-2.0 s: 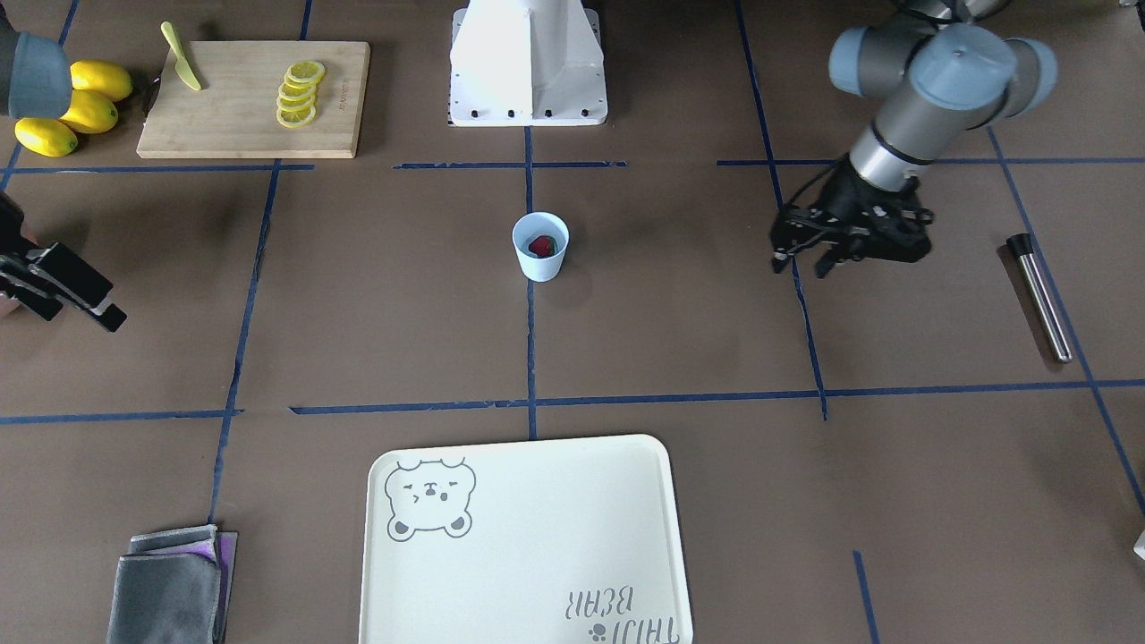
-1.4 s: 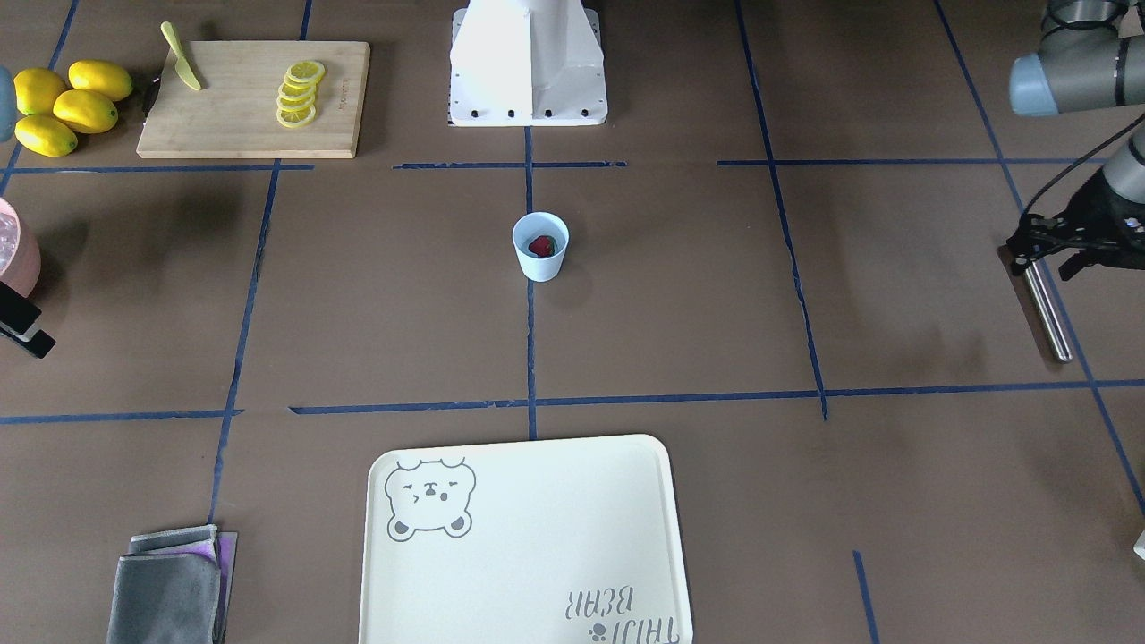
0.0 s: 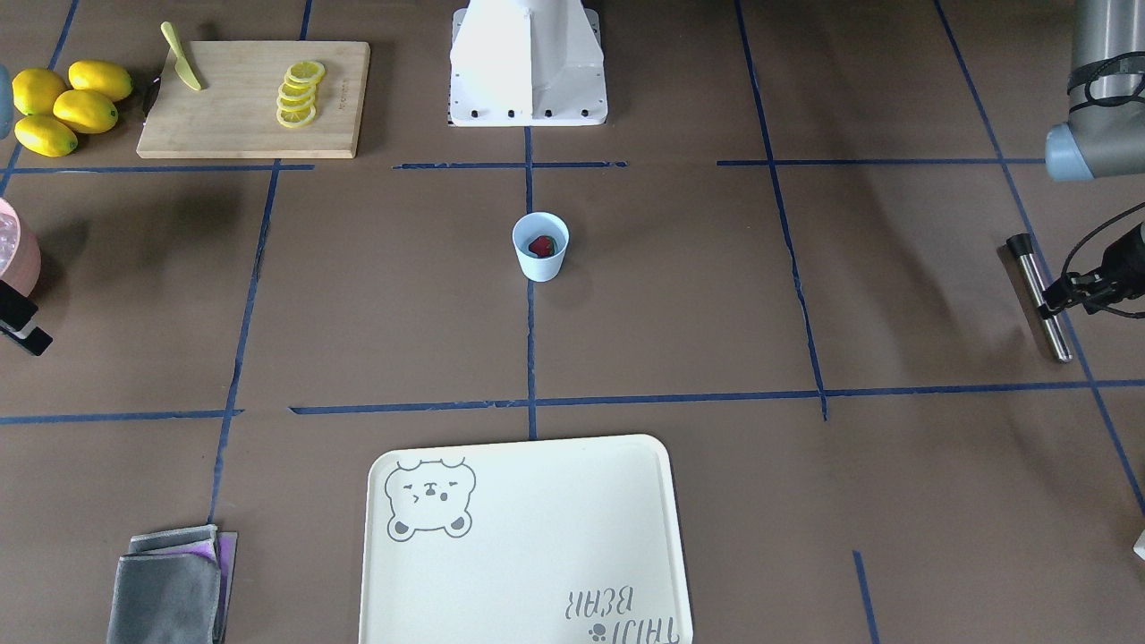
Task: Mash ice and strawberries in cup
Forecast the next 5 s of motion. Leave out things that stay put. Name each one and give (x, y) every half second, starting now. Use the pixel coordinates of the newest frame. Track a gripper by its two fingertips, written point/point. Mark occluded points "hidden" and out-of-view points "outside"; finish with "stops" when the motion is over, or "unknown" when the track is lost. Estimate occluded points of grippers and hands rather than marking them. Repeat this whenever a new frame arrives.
steel muddler with black tip: (1041, 297) (1040, 297) (1030, 295) (987, 289) (882, 276) (776, 262) (669, 245) (541, 194) (522, 188) (512, 188) (514, 198)
robot's left gripper: (1083, 310)/(1042, 314) (1061, 316)/(1022, 318) (1045, 319)/(1029, 319) (1003, 314)/(988, 312) (955, 323)/(938, 317) (790, 309)/(772, 297) (658, 267)/(641, 252) (536, 211)/(519, 195) (508, 192)/(491, 176) (503, 196)/(487, 181) (503, 199)/(489, 185)

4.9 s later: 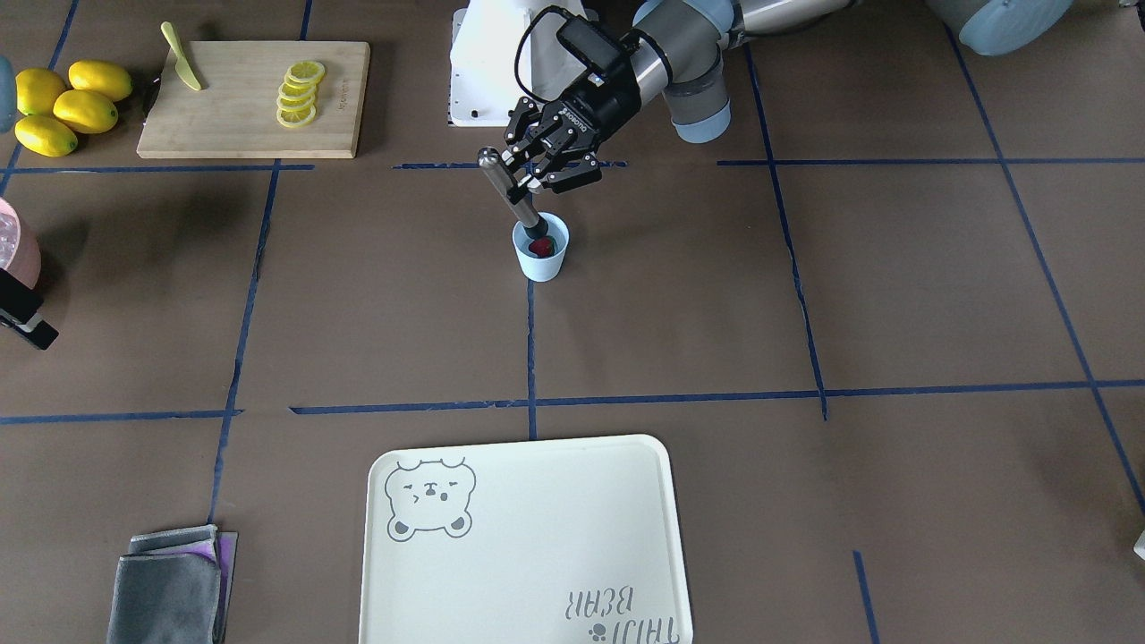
steel muddler with black tip: (513, 197) (516, 202) (518, 208) (519, 211) (515, 197) (544, 197) (599, 211) (696, 250) (792, 272) (887, 271) (981, 270)
robot's left gripper: (504, 200)/(489, 186) (503, 202)/(490, 188) (507, 211)/(494, 197) (508, 212)/(495, 199) (498, 183)/(484, 168) (516, 176)/(498, 162) (584, 221)/(564, 208) (696, 263)/(673, 254) (812, 296)/(789, 290) (933, 308)/(909, 303) (1010, 294)/(987, 290)

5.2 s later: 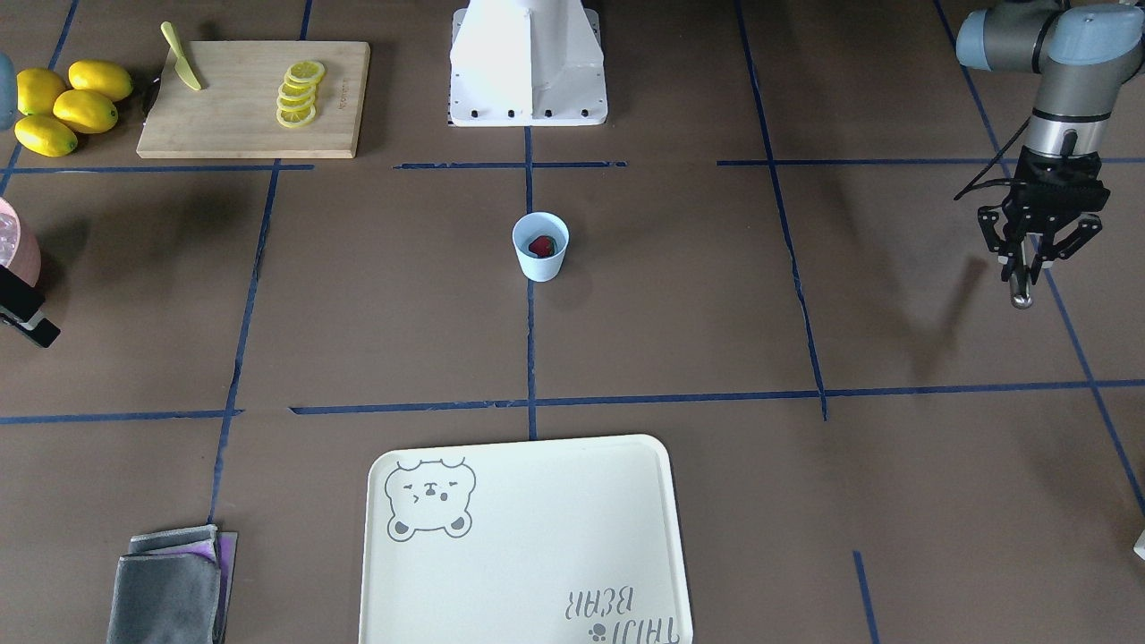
steel muddler with black tip: (1018, 270) (1017, 247) (1015, 231) (1010, 234) (1005, 236) (1004, 241) stops
robot's left gripper: (1027, 284)/(1005, 281) (1040, 257)/(1020, 257) (1022, 247)/(1003, 249) (1019, 249)/(1000, 252) (1016, 257)/(998, 259) (1016, 259)/(997, 261) (1014, 265)/(996, 267) (1023, 263)/(988, 267) (1033, 257)/(975, 261) (1047, 240)/(988, 239) (1101, 227)/(1041, 222)
robot's right gripper: (49, 339)/outside (50, 338)/outside (50, 337)/outside (50, 337)/outside (50, 336)/outside (50, 336)/outside (50, 336)/outside (50, 335)/outside (50, 334)/outside (26, 327)/outside outside

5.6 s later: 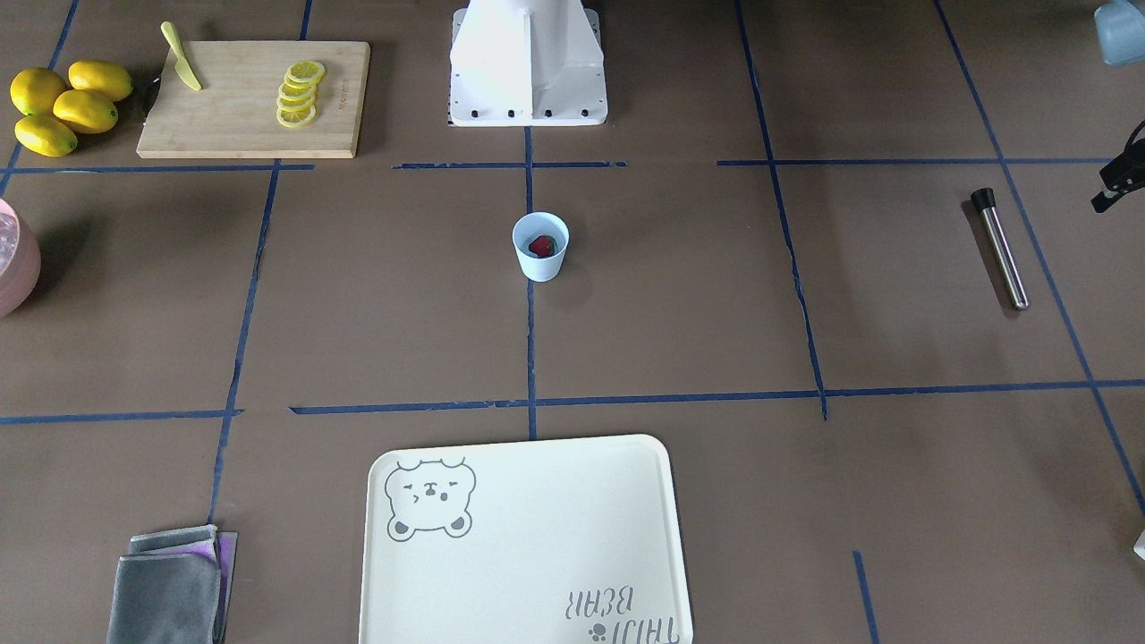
robot's left gripper: outside/(1096, 209) outside/(1099, 205) outside/(1102, 194) outside/(1096, 190) stops

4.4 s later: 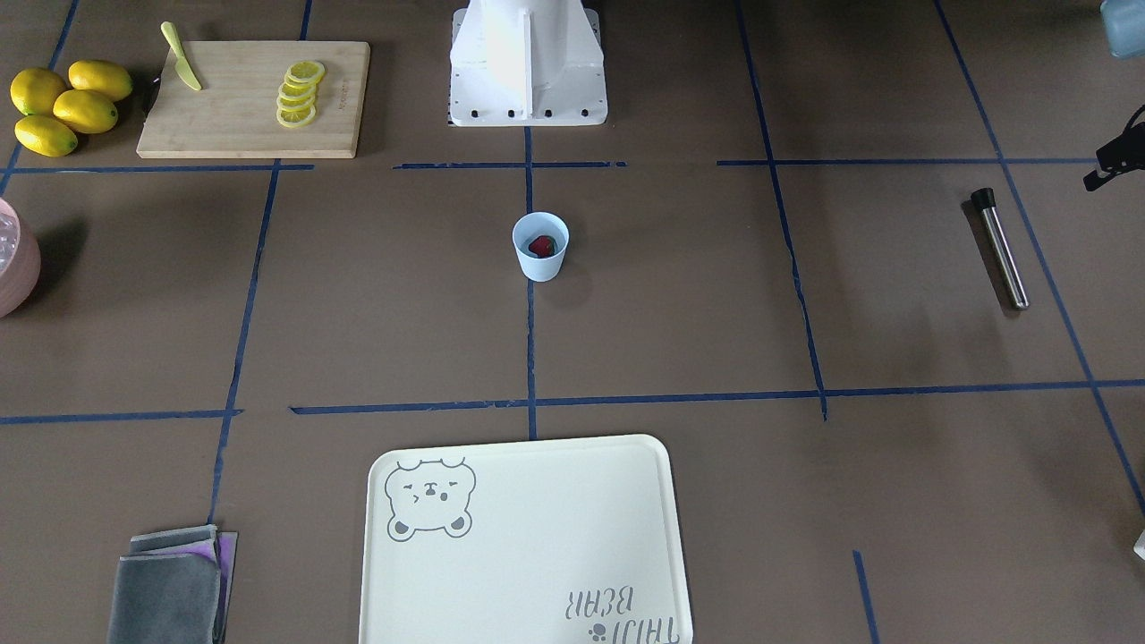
robot's left gripper: outside/(1088, 186) outside/(1088, 186) outside/(1088, 186) outside/(1088, 186) outside/(1089, 187) outside/(1089, 187) outside/(1088, 187) outside/(1089, 187) outside/(1090, 186) outside/(1096, 183) outside/(1124, 175)

